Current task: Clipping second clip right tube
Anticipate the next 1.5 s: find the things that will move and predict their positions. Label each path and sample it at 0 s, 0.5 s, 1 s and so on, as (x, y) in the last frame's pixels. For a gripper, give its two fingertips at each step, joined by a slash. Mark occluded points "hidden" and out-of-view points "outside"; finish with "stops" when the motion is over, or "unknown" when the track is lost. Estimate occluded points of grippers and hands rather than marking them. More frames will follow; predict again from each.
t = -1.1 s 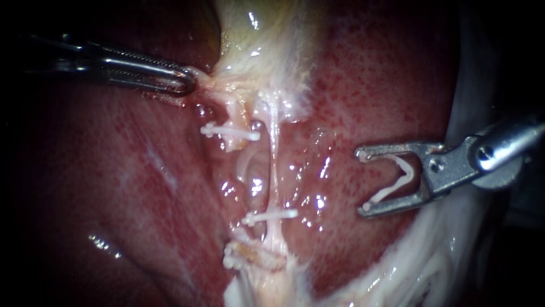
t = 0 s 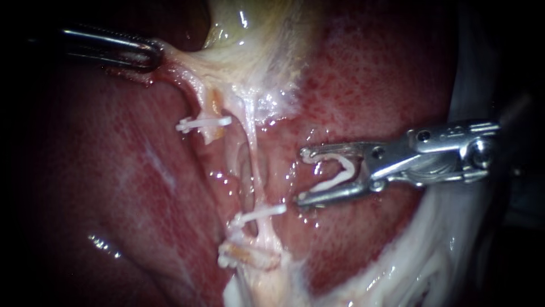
white surgical clip: (330, 176) (293, 183) (267, 193) (260, 209)
right gripper: (301, 154)/(297, 202) (268, 168)/(261, 209) (242, 178)/(238, 217) (232, 197)/(233, 237)

